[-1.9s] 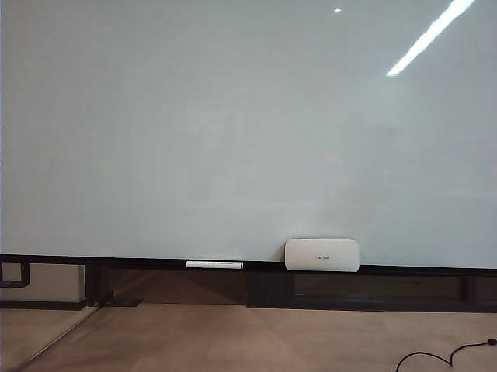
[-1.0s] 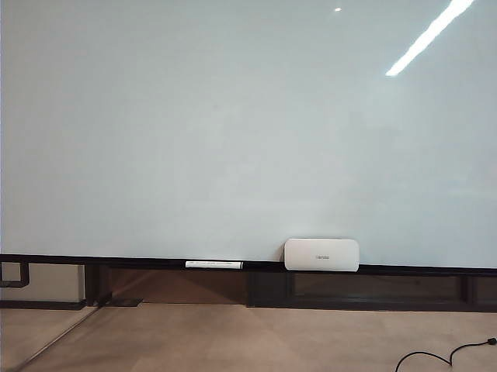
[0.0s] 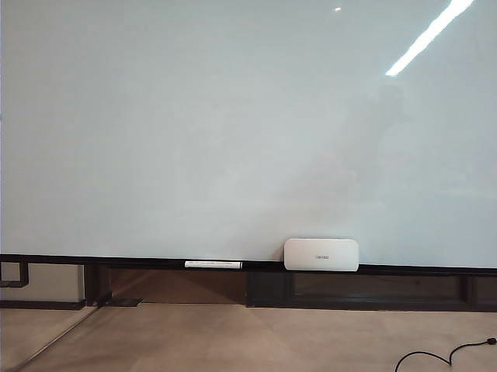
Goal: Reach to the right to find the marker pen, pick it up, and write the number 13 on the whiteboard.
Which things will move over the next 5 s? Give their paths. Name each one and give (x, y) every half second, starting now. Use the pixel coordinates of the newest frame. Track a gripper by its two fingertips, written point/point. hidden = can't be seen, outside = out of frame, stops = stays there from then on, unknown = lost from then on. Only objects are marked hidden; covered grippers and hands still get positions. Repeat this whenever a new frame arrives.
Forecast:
robot's left gripper: outside (6, 79)/(6, 79) (14, 70)/(14, 70) (72, 64)/(72, 64) (137, 52)/(137, 52) (138, 73)/(138, 73) (137, 114)/(137, 114) (141, 151)/(141, 151) (143, 142)/(143, 142) (144, 133)/(144, 133) (144, 133)/(144, 133)

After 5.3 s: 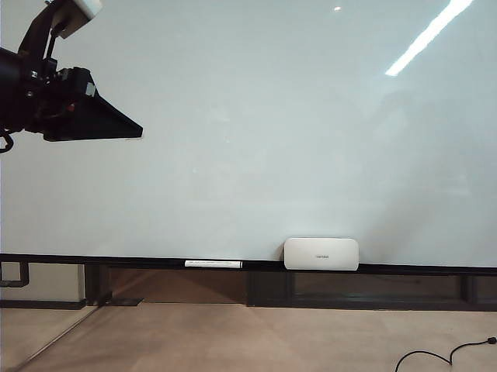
white marker pen: hidden hidden hidden hidden hidden hidden hidden hidden hidden (483, 61) (407, 41)
robot's left gripper: (143, 133)/(143, 133) (143, 132)/(143, 132) (142, 133)/(142, 133) (142, 133)/(142, 133) (142, 133)/(142, 133) (142, 126)/(142, 126) (142, 125)/(142, 125) (155, 122)/(155, 122) (146, 67)/(146, 67) (68, 12)/(68, 12) outside
robot's right gripper: outside outside outside outside outside outside outside outside outside outside (401, 46)/(409, 49)

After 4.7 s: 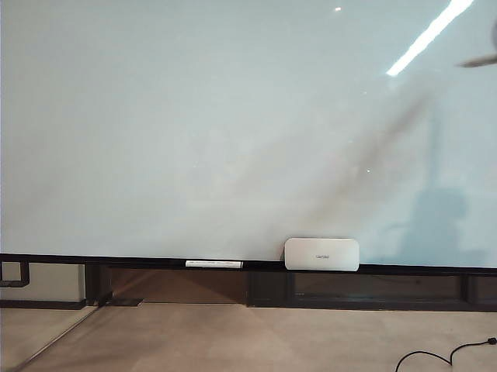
white marker pen: (483, 61) (355, 28) (305, 13) (284, 0) (283, 1) (282, 0) (282, 2) (282, 6) (280, 22) (278, 48) (278, 62)
robot's right gripper: (495, 56)/outside (361, 24)/(368, 27) (301, 4)/(308, 8) outside outside outside (288, 1)/(296, 2) (288, 4)/(296, 6) (288, 25)/(295, 26) (286, 54)/(294, 55) (286, 74)/(294, 74)

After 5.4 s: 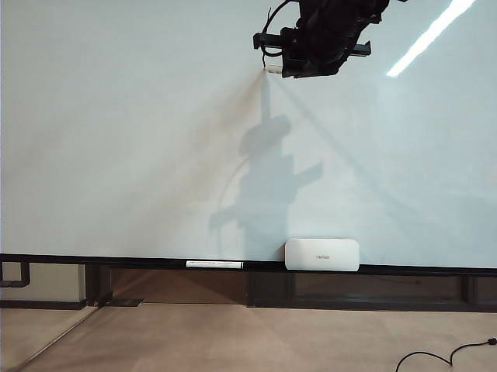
white marker pen: (278, 70) (276, 49) hidden hidden (297, 0) (297, 1) (297, 4) (298, 8) (310, 6) (317, 5) (320, 11)
robot's right gripper: (285, 77)/(293, 78) (274, 50)/(282, 51) (288, 3)/(297, 3) outside outside (299, 2)/(307, 3) (302, 10)/(310, 10) (305, 13)/(313, 13) (315, 15)/(323, 14) (326, 11)/(334, 10) (329, 17)/(337, 16)

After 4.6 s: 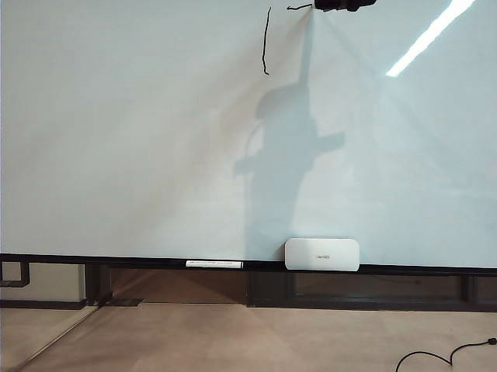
white marker pen: (318, 5) (320, 13) (325, 42) (330, 74) (319, 73) (307, 58) (300, 17) (298, 33) (304, 34) (303, 38) (303, 41)
robot's right gripper: (326, 11)/(334, 10) (330, 19)/(338, 18) (331, 44)/(339, 42) (338, 80)/(346, 79) (323, 82)/(331, 81) (309, 78)/(316, 78) (304, 22)/(312, 22) (303, 41)/(311, 40) (309, 37)/(317, 36) (307, 43)/(315, 43) (310, 47)/(318, 47)

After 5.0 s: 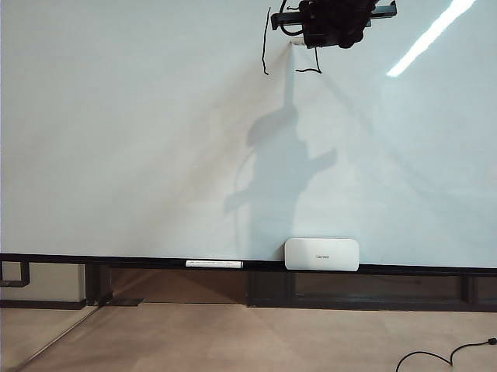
white marker pen: (302, 42) (320, 33) hidden hidden hidden hidden hidden hidden hidden hidden hidden
robot's right gripper: (310, 47)/(318, 46) (325, 43)/(333, 42) (331, 34)/(339, 33) outside outside outside outside outside outside outside outside

